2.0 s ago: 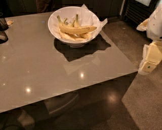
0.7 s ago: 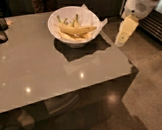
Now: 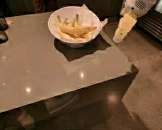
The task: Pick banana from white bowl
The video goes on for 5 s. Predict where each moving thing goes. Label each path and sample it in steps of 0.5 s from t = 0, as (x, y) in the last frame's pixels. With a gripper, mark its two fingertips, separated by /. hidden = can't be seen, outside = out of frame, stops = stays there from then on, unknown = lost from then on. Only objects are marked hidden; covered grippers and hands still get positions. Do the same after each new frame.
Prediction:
robot gripper: (116, 41)/(121, 14) (110, 34)/(115, 11) (106, 30)/(110, 8) (101, 27)/(106, 5) (94, 24)/(99, 4) (87, 23)/(91, 4) (82, 23)/(85, 5) (80, 24)/(83, 8) (79, 27)/(82, 12) (79, 32)/(81, 17) (79, 36)/(80, 21)

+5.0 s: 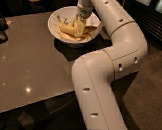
yellow banana: (76, 29) (76, 28) (76, 27) (79, 25) (81, 22) (82, 20) (82, 21) (81, 17) (81, 16) (82, 18) (84, 25)
robot gripper: (79, 36)/(80, 21) (80, 36)/(80, 24) (80, 34)/(81, 27) (83, 32)/(83, 24) (85, 29)/(86, 22) (86, 28)/(88, 20) (86, 28)/(87, 21) (86, 25)/(88, 18) (87, 24)/(88, 16) (87, 26)/(89, 19) (90, 34)/(91, 26)

